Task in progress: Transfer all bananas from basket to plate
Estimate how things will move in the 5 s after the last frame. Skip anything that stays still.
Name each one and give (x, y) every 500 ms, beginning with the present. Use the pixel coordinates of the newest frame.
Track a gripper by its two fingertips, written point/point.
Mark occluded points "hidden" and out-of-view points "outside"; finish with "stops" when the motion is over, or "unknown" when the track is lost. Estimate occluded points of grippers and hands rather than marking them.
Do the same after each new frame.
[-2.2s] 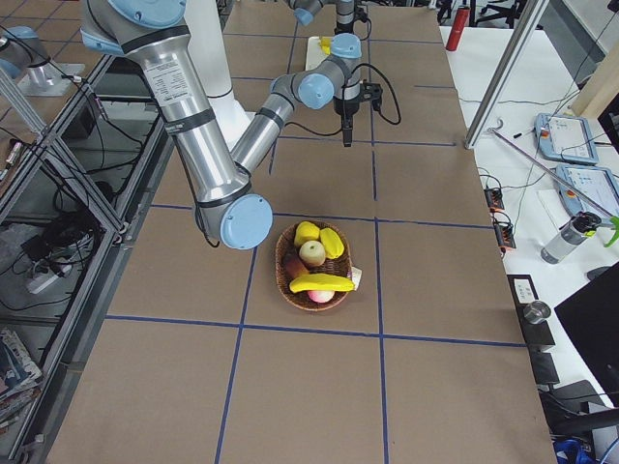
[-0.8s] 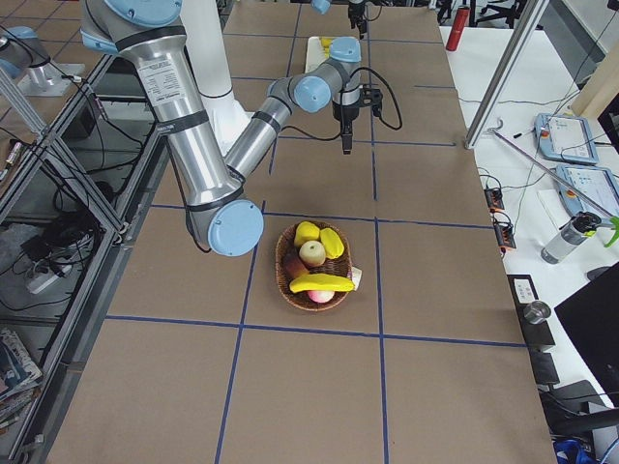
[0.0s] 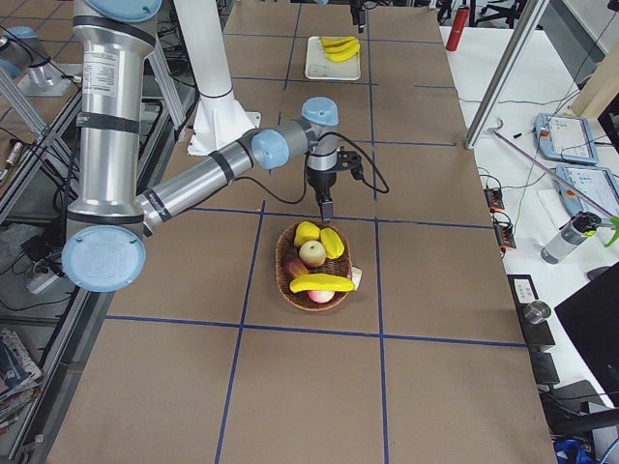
yellow banana: (322, 282) (322, 282) (322, 282) (322, 283) (322, 283) (326, 269) (333, 243) (341, 217) (352, 174) (358, 138) (353, 115)
robot's left gripper: (355, 23)/(360, 31) (354, 24)/(360, 31) (354, 24)/(360, 32) (354, 24)/(359, 32) (354, 24)/(359, 32) (354, 24)/(359, 32) (354, 24)/(360, 32) (355, 26)/(360, 33) (357, 41)/(361, 48) (352, 63)/(357, 66) (349, 71)/(355, 70)
robot's right gripper: (319, 201)/(325, 223) (301, 253)/(307, 277) (299, 270)/(302, 296) (302, 279)/(304, 305) (305, 281)/(306, 302) (306, 277)/(307, 288) (307, 256)/(307, 268) (322, 215)/(323, 227) (339, 171)/(340, 182) (341, 132)/(342, 142) (337, 107)/(337, 116)

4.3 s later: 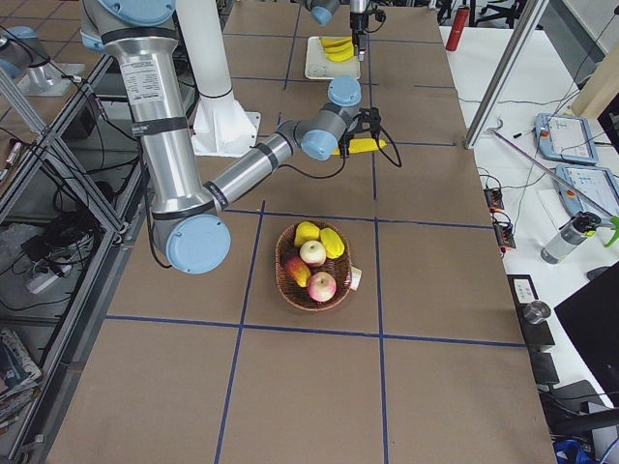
yellow banana: (360, 146) (355, 123) (350, 101) (346, 97) (342, 93) (341, 92) (344, 90) (347, 88) (352, 82) (362, 62) (354, 60)
robot's left gripper: (356, 55)/(360, 60) (350, 68)/(356, 68) (349, 75)/(356, 74) (346, 83)/(354, 82) (342, 91)/(349, 91) (342, 95)/(347, 94) (343, 95)/(347, 95) (345, 94)/(347, 94) (357, 85)/(360, 85) (366, 63)/(371, 63) (355, 50)/(360, 52)
robot's right gripper: (342, 145)/(343, 155) (340, 114)/(340, 123) (332, 100)/(332, 109) (326, 93)/(326, 102) (325, 91)/(325, 100) (325, 90)/(325, 100) (325, 90)/(325, 100) (329, 84)/(328, 102) (345, 93)/(342, 115) (355, 118)/(353, 138) (361, 136)/(363, 155)

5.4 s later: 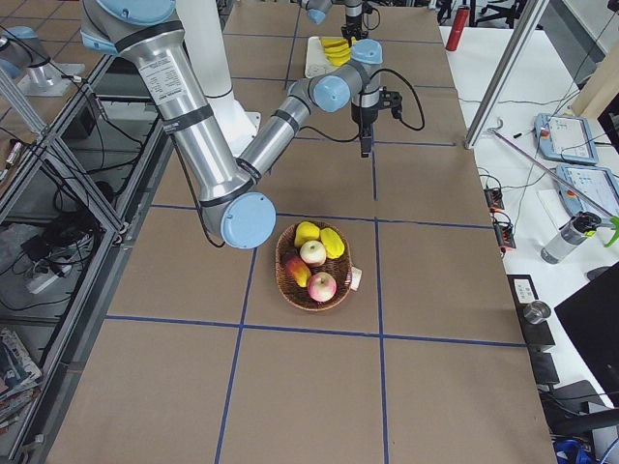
robot's left gripper: (350, 46)/(358, 49) (351, 32)/(362, 39) (355, 7)/(360, 15) outside outside outside outside stops
robot's right gripper: (362, 137)/(364, 156) (366, 143)/(369, 162) (365, 173)/(372, 194) (352, 216)/(363, 242) (324, 259)/(334, 290) (324, 264)/(327, 296) (322, 266)/(325, 298) (319, 267)/(322, 299) (317, 269)/(319, 301) (305, 282)/(308, 314) (305, 284)/(308, 316)

